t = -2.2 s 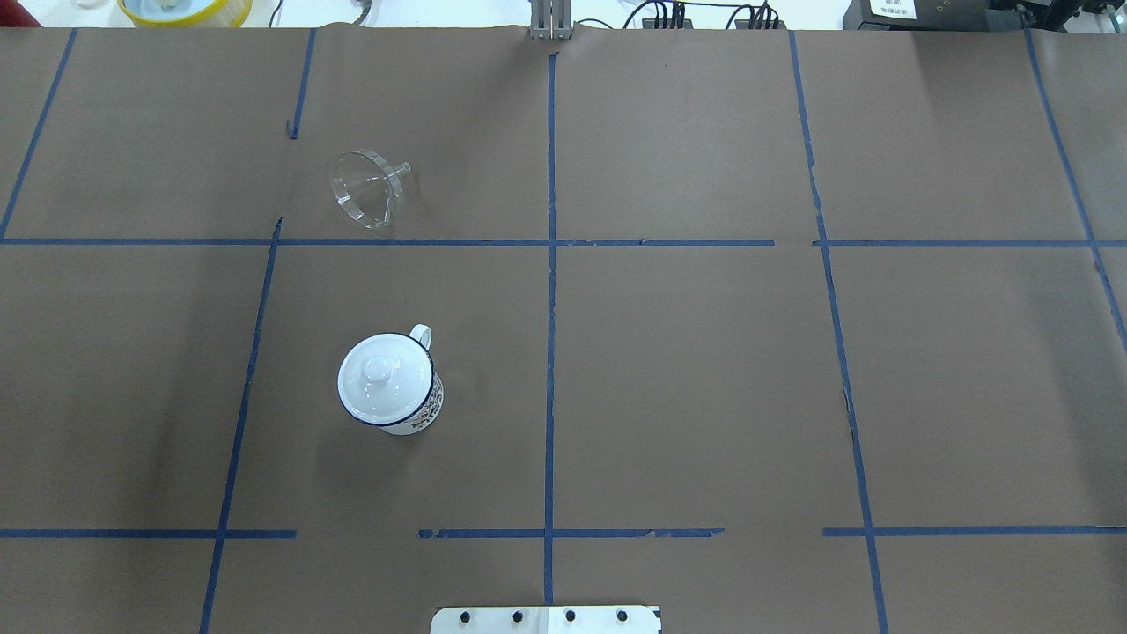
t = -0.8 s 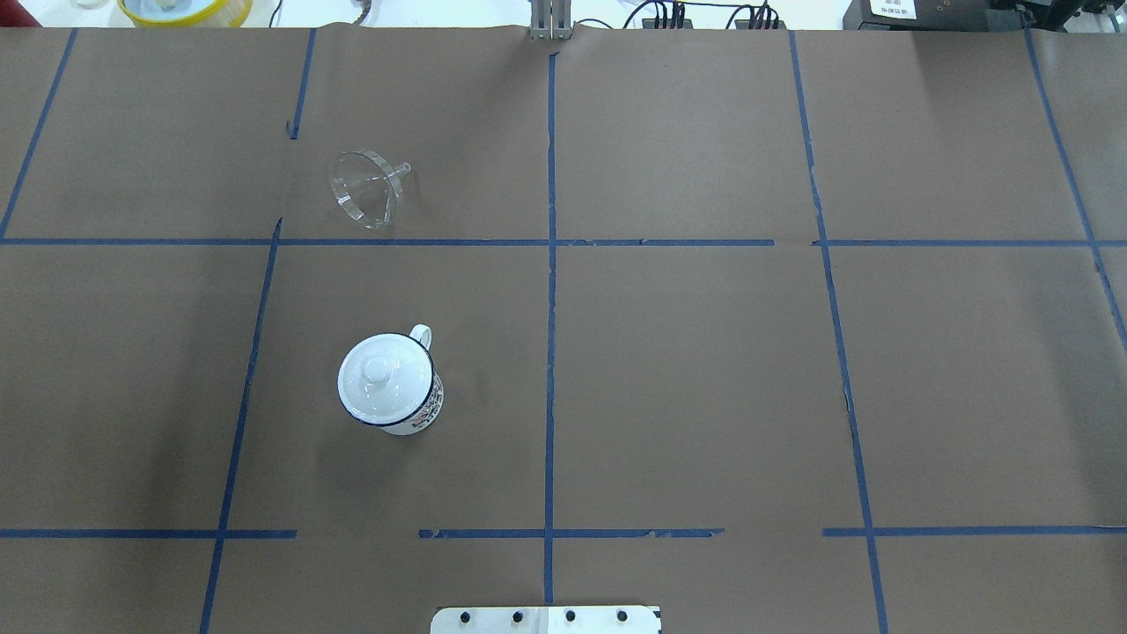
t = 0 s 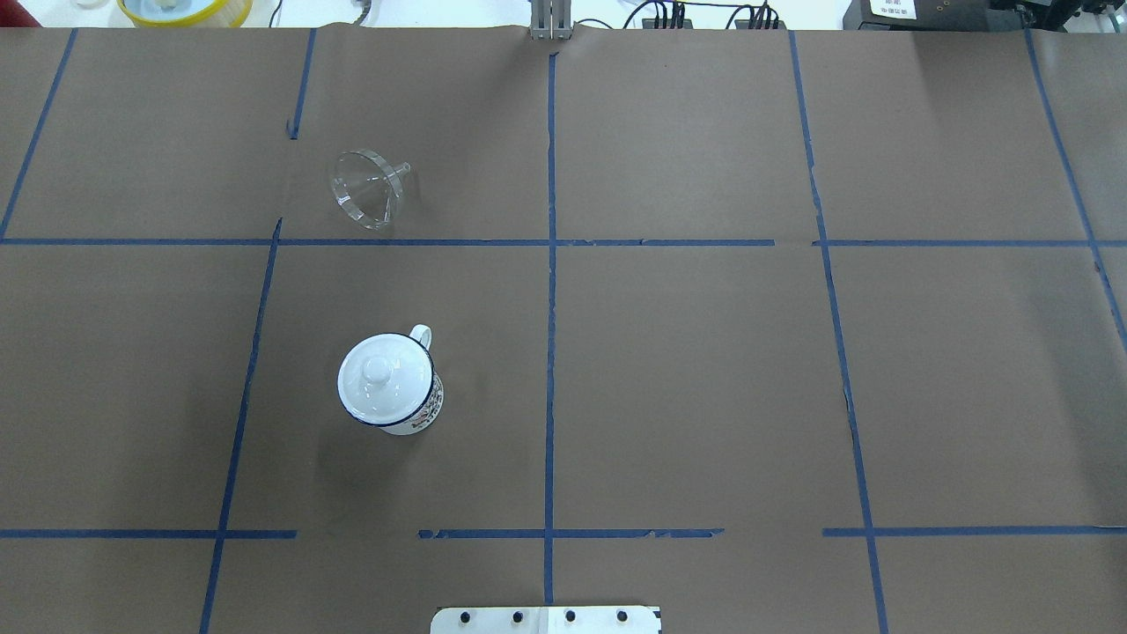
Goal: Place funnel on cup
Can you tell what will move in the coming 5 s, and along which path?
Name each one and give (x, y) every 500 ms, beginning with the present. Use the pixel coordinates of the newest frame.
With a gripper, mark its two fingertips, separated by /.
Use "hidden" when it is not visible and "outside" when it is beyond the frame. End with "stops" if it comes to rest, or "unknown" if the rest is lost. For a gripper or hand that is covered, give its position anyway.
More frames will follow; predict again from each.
white lid with knob: (384, 377) (384, 377) (384, 377) (384, 377) (384, 377) (384, 377) (384, 377) (365, 374) (332, 357) (292, 342) (268, 362)
robot's left gripper: outside (76, 242)/(151, 229) (254, 283)/(327, 263) (324, 333)/(393, 314) (336, 353)/(403, 333) (345, 372)/(410, 352) (356, 374)/(401, 360) (353, 373)/(381, 364) (305, 338)/(336, 327) (249, 337)/(280, 328) (245, 361)/(273, 352)

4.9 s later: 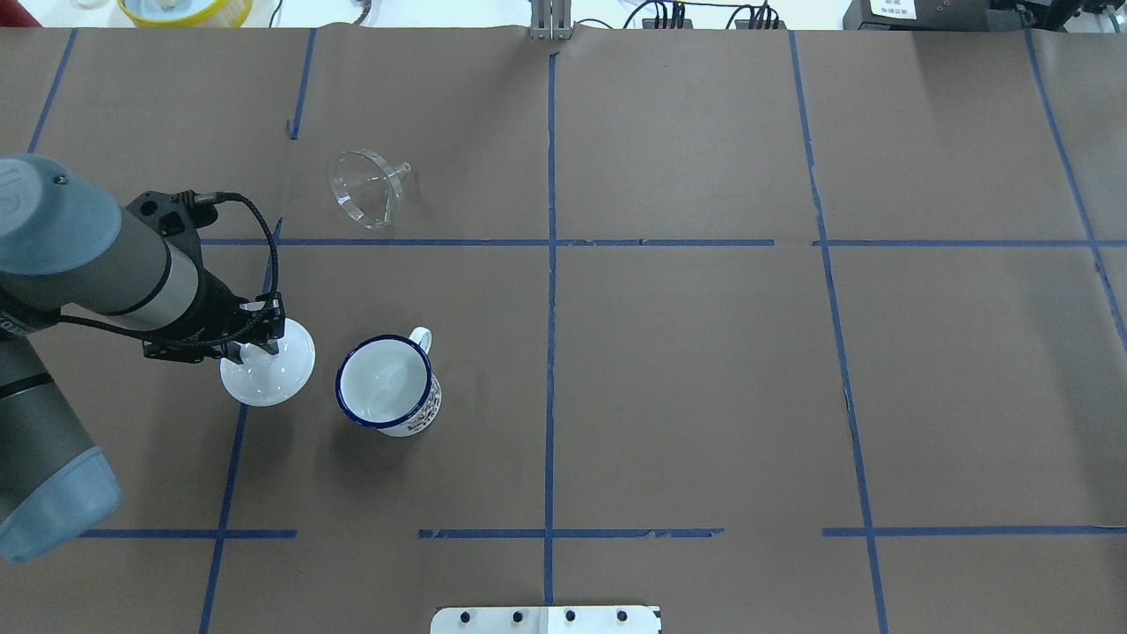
robot's left gripper: (245, 358)/(273, 350) (247, 365)/(274, 357) (252, 364)/(279, 356) (231, 363)/(301, 340) (224, 289)/(291, 251) (269, 216)/(303, 154) (302, 183)/(319, 116) (322, 161)/(331, 93) (337, 171)/(344, 108) (349, 184)/(356, 131) (358, 176)/(364, 135)

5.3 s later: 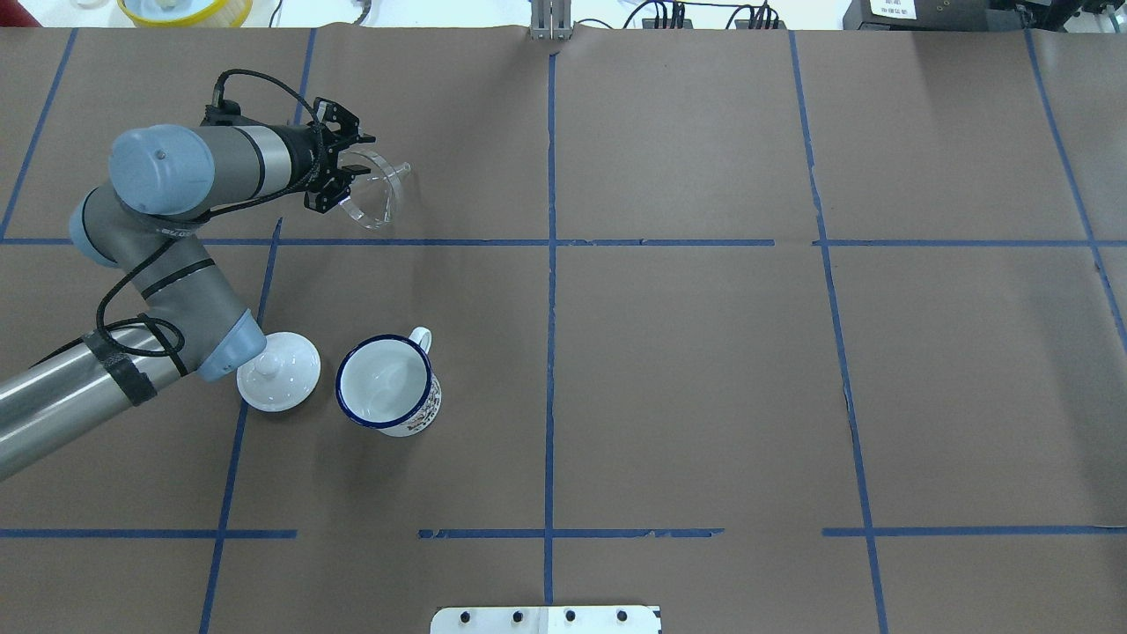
clear funnel: (368, 187) (368, 185) (356, 195) (344, 220) (338, 298) (336, 345) (350, 380) (366, 389) (372, 389) (380, 388) (382, 387)
robot's left gripper: (365, 168)/(369, 141) (371, 153)/(372, 149) (373, 136)/(374, 132) (347, 184)/(348, 181) (351, 272)/(353, 269) (362, 301)/(364, 298) (380, 338)/(382, 335) (394, 351)/(396, 348) (399, 349)/(401, 346) (381, 364)/(412, 326) (308, 326)/(365, 286)

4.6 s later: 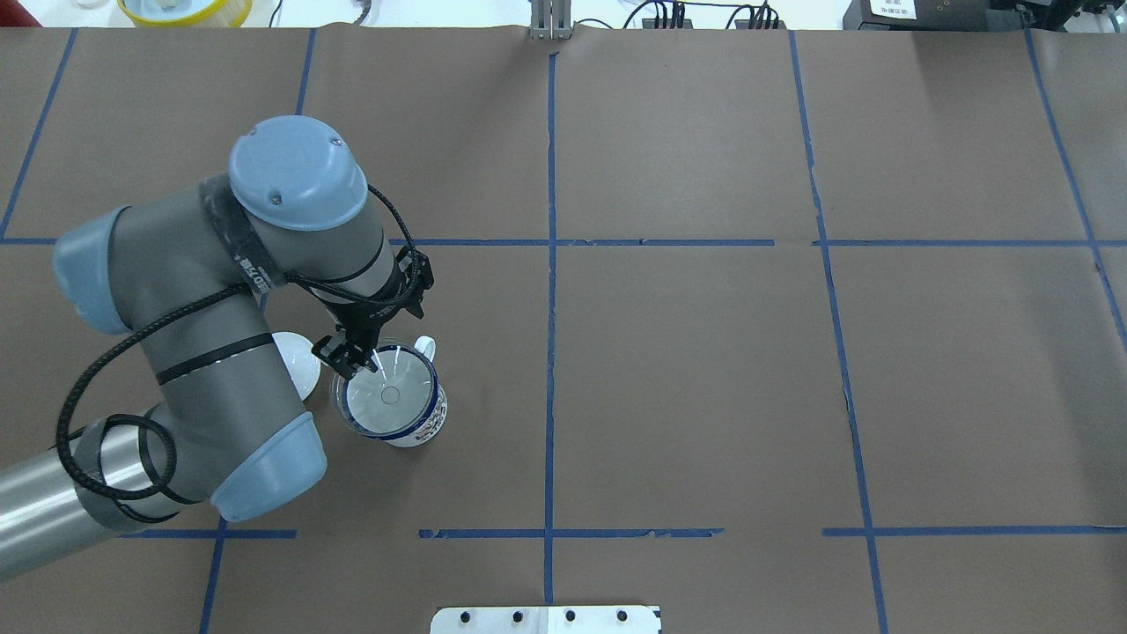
robot's left gripper: (372, 364)/(411, 318) (271, 308)/(341, 269) (94, 241)/(172, 223) outside outside outside outside outside outside outside outside

